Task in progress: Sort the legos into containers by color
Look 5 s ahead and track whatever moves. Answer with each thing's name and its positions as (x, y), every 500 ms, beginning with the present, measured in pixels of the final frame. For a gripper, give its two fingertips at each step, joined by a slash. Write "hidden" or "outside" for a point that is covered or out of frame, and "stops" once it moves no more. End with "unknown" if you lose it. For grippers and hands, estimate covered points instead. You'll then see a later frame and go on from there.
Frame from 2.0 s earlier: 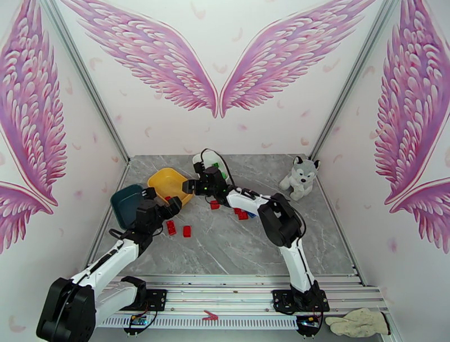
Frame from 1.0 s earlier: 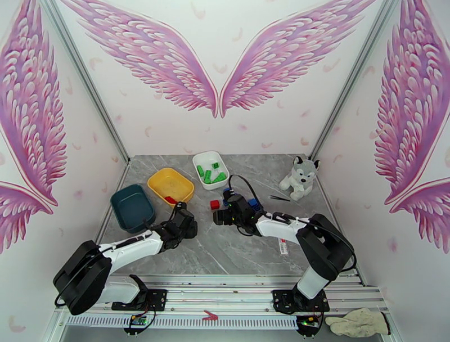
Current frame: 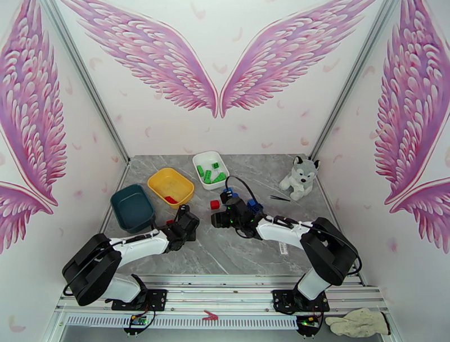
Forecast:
left gripper: (183, 230)/(191, 232) (179, 208)/(187, 211) (176, 190)/(184, 193) (178, 186)/(189, 190) (175, 198)/(187, 203) (172, 210)/(185, 215) (169, 222)/(183, 228) (169, 224)/(180, 229) (169, 227)/(178, 229) (174, 219)/(182, 222) (172, 196)/(179, 198)
right gripper: (212, 215)/(214, 225) (207, 216)/(208, 226) (203, 217)/(205, 227) (207, 217)/(208, 227) (206, 220)/(208, 230) (206, 223)/(208, 233) (205, 226)/(208, 236) (205, 226)/(208, 236) (205, 227)/(207, 236) (202, 227)/(205, 236) (206, 222)/(209, 232)

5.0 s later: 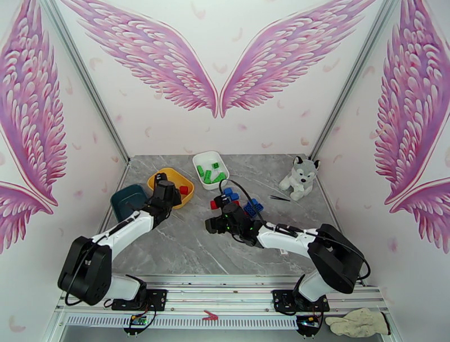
long red lego brick: hidden (178, 198) (180, 196) (180, 196) (180, 196) (180, 196) (180, 196) (176, 198) (169, 197) (165, 195) (165, 195)
square red lego brick: (214, 205) (214, 205) (214, 205) hidden hidden hidden hidden (179, 191) stops
left gripper: (172, 196)/(179, 198) (176, 189)/(187, 193) (185, 197)/(190, 206) (179, 213)/(184, 223) (180, 212)/(184, 222) (180, 211)/(185, 222) (168, 200)/(175, 209) (159, 192)/(167, 201) (182, 199)/(187, 208) (201, 204)/(203, 214) (204, 204)/(205, 215)
right gripper: (206, 222)/(209, 232) (214, 217)/(217, 227) (207, 213)/(210, 223) (207, 204)/(209, 214) (208, 203)/(210, 212) (209, 203)/(211, 211) (193, 192)/(194, 199) (178, 182)/(179, 191) (199, 190)/(199, 200) (219, 198)/(220, 208) (227, 201)/(230, 211)

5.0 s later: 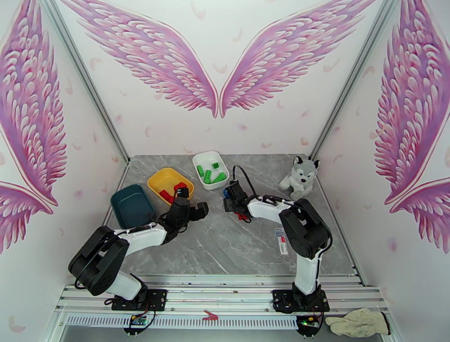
long red lego brick: hidden hidden hidden hidden (207, 203) (189, 195) (175, 190) stops
left gripper: (204, 204)/(205, 215) (203, 203)/(205, 214) (202, 202)/(204, 213) (196, 197)/(199, 207) (177, 192)/(182, 202) (169, 193)/(175, 202) (173, 196)/(179, 205) (202, 204)/(203, 215) (229, 216)/(226, 227) (240, 219)/(237, 229) (243, 215)/(242, 225)
right gripper: (227, 201)/(230, 211) (228, 202)/(232, 211) (230, 203)/(233, 210) (228, 203)/(232, 210) (208, 198)/(210, 205) (189, 186)/(190, 194) (185, 181)/(186, 191) (220, 196)/(220, 206) (248, 207)/(247, 217) (255, 211)/(255, 221) (257, 213)/(257, 224)

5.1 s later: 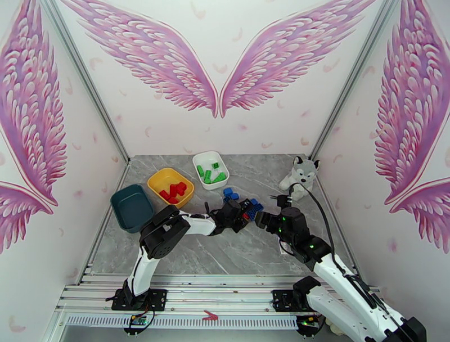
small red lego brick: (244, 217) hidden hidden hidden hidden hidden hidden (169, 198) stops
left gripper: (243, 214)/(243, 224) (221, 208)/(223, 215) (198, 201)/(203, 207) (176, 195)/(184, 198) (175, 191)/(184, 196) (192, 194)/(197, 201) (214, 200)/(214, 209) (228, 202)/(226, 213) (229, 198)/(231, 209) (227, 199)/(229, 207) (212, 202)/(216, 208)
right gripper: (257, 214)/(257, 224) (243, 212)/(244, 222) (229, 209)/(230, 219) (215, 207)/(217, 217) (217, 206)/(218, 216) (225, 208)/(226, 217) (235, 209)/(236, 219) (243, 211)/(243, 221) (246, 212)/(246, 222) (245, 213)/(246, 223) (229, 211)/(230, 221)

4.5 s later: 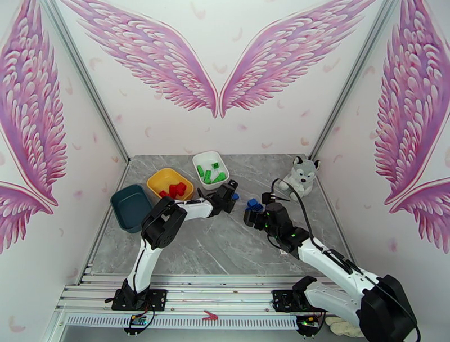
long blue lego brick: (251, 213) hidden hidden hidden hidden (251, 213) (251, 213) (251, 213) hidden (229, 212) (206, 210)
left gripper: (227, 199)/(229, 207) (212, 202)/(216, 208) (183, 204)/(189, 208) (143, 209)/(152, 210) (157, 200)/(165, 208) (200, 204)/(201, 215) (212, 205)/(212, 216) (214, 204)/(213, 214) (205, 200)/(206, 211) (185, 194)/(189, 204) (163, 194)/(171, 202)
right gripper: (245, 213)/(246, 223) (229, 211)/(230, 221) (217, 209)/(219, 219) (215, 209)/(217, 219) (221, 208)/(223, 219) (240, 212)/(241, 223) (245, 214)/(246, 224) (246, 213)/(248, 221) (242, 211)/(245, 217) (231, 211)/(234, 218) (206, 209)/(208, 217)

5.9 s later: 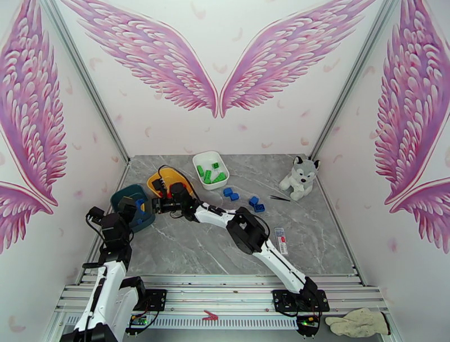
long blue lego brick: (139, 206) (136, 207) (133, 208) (130, 208) (130, 208) (130, 208) (130, 208) hidden hidden hidden (130, 208)
square blue lego brick: (254, 201) (254, 201) (254, 201) (254, 201) hidden hidden hidden hidden hidden (159, 210) (142, 216)
left gripper: (122, 199)/(134, 203) (153, 200)/(161, 206) (183, 201)/(187, 209) (213, 201)/(214, 213) (230, 203)/(229, 214) (229, 202)/(229, 213) (226, 204)/(225, 215) (191, 201)/(195, 210) (156, 198)/(164, 205) (126, 196)/(138, 201) (117, 200)/(129, 203)
right gripper: (143, 202)/(143, 211) (170, 201)/(170, 211) (196, 201)/(196, 211) (222, 201)/(223, 210) (245, 196)/(244, 206) (243, 192)/(243, 202) (245, 196)/(246, 203) (216, 198)/(217, 206) (186, 201)/(188, 208) (158, 203)/(160, 210) (139, 199)/(141, 208)

